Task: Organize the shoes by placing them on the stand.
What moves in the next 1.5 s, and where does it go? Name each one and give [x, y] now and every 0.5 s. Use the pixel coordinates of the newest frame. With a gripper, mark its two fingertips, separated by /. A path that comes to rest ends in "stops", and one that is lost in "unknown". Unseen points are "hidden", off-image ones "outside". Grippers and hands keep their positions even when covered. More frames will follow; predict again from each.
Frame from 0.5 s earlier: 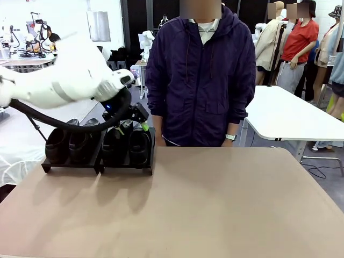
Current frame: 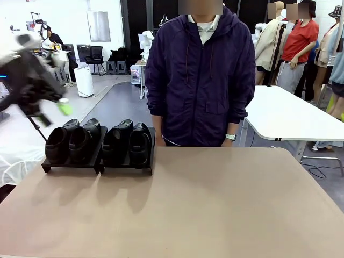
robot's left gripper: [71, 115]/[53, 125] outside [10, 114]/outside [8, 113]/outside

